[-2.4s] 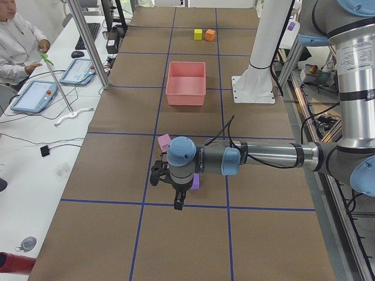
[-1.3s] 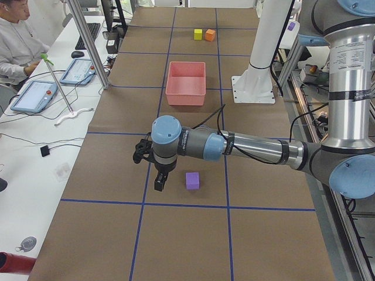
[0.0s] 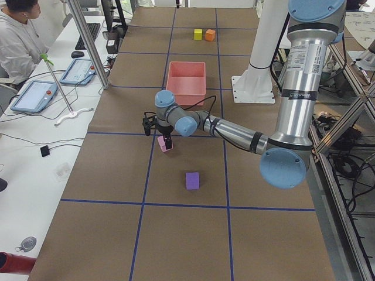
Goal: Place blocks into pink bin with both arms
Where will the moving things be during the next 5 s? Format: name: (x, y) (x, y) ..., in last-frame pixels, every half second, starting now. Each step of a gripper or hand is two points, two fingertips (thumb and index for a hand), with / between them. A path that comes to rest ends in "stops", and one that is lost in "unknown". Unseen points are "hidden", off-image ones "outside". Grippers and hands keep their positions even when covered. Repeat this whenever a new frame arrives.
pink block: (165, 143) (165, 143) (165, 143) (166, 140) (170, 127) (178, 107) (186, 86) hidden hidden hidden hidden
robot's left gripper: (168, 148)/(165, 135) (164, 147)/(161, 134) (164, 150)/(161, 137) (166, 149)/(164, 138) (168, 129)/(168, 120) (171, 102)/(171, 93) (185, 82)/(183, 73) (189, 80)/(188, 68) (175, 107)/(179, 95) (165, 126)/(172, 113) (165, 128)/(172, 115)
robot's right gripper: (179, 8)/(179, 3) (179, 8)/(179, 3) (179, 8)/(179, 4) (179, 9)/(179, 4) (178, 10)/(177, 5) (176, 16)/(176, 11) (178, 24)/(178, 19) (186, 26)/(186, 21) (193, 27)/(193, 23) (195, 31)/(195, 26) (199, 35)/(199, 29)

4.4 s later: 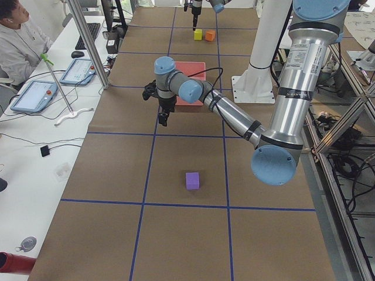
yellow block: (198, 35) (198, 35) (194, 35) (187, 35) (179, 34) (181, 46) (188, 65) (189, 71) (187, 74) stops
robot's left gripper: (165, 126)/(172, 113) (165, 128)/(172, 115) (165, 128)/(172, 115) (166, 130)/(172, 117) (165, 145)/(174, 132) (159, 165)/(169, 151) (160, 172)/(170, 157) (169, 181)/(178, 166) (183, 188)/(185, 171) (187, 189)/(187, 171) (192, 187)/(192, 170)
robot's right gripper: (195, 31)/(195, 26) (199, 35)/(199, 29) (200, 37)/(199, 32) (191, 37)/(191, 34) (179, 34)/(180, 31) (182, 48)/(184, 44) (190, 62)/(192, 57) (184, 56)/(186, 49) (173, 40)/(174, 34) (170, 29)/(170, 23) (172, 25)/(171, 19)

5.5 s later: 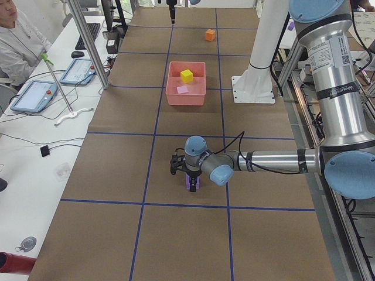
purple block: (192, 181) (191, 169) (189, 157) (189, 140) (193, 113) (197, 85) (197, 77) stops
hand on the right: outside outside outside (46, 48)/(49, 50) (45, 45)/(48, 47) (44, 43)/(48, 44) (41, 41)/(45, 42) (39, 40)/(42, 42) (37, 40)/(40, 42) (36, 40)/(38, 42) outside
robot's left gripper: (192, 189)/(194, 173) (190, 189)/(192, 173) (188, 179)/(190, 169) (183, 137)/(184, 129) (183, 90)/(182, 83) (188, 72)/(187, 63) (189, 74)/(188, 63) (187, 81)/(187, 70) stops
robot's right gripper: (174, 24)/(172, 18) (174, 23)/(173, 17) (178, 23)/(176, 17) (184, 21)/(181, 15) (191, 22)/(189, 17) (198, 24)/(198, 20) (204, 30)/(205, 26) (207, 30)/(209, 25) (206, 32)/(209, 28) (208, 35)/(211, 30) (210, 36)/(213, 31)

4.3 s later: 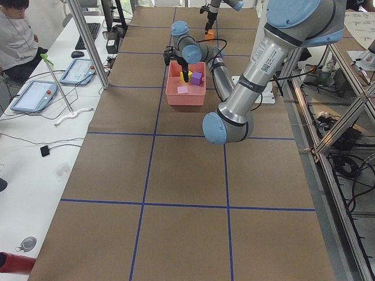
orange block: (210, 35) (210, 35) (206, 37) (200, 40) (194, 43) (187, 54) (184, 67) (180, 80) (178, 83) (176, 87) (176, 87)
hand on the left: outside outside outside outside outside outside outside (21, 19)/(18, 14) (40, 28)/(40, 25) (59, 37)/(63, 37) (62, 38)/(66, 38)
hand on the right: (36, 40)/(38, 42) outside outside outside outside outside outside (83, 7)/(87, 8) (71, 21)/(75, 22) (59, 35)/(62, 37) (57, 37)/(60, 39)
robot's left gripper: (187, 82)/(186, 71) (186, 83)/(186, 72) (186, 83)/(186, 72) (179, 89)/(180, 77) (162, 121)/(169, 109) (148, 156)/(160, 142) (144, 184)/(156, 169) (143, 194)/(155, 177) (145, 195)/(156, 179) (151, 204)/(161, 185) (152, 212)/(159, 190)
robot's right gripper: (207, 34)/(210, 30) (209, 35)/(213, 30) (210, 37)/(212, 33) (206, 41)/(208, 38) (194, 44)/(197, 42) (180, 49)/(183, 47) (178, 54)/(181, 51) (181, 63)/(186, 59) (179, 56)/(183, 51) (169, 36)/(171, 30) (166, 19)/(165, 14)

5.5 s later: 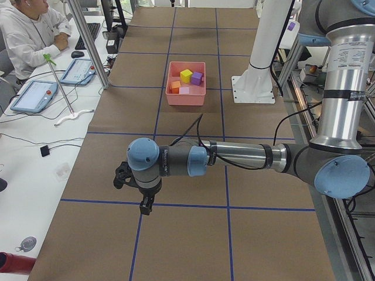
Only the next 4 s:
hand on the left: (62, 37)/(67, 37) (46, 25)/(50, 21) (29, 12)/(34, 4) (27, 11)/(32, 3) (29, 12)/(33, 3) (29, 13)/(35, 5) stops
robot's right gripper: (173, 7)/(172, 2) (184, 3)/outside (188, 2)/outside stops

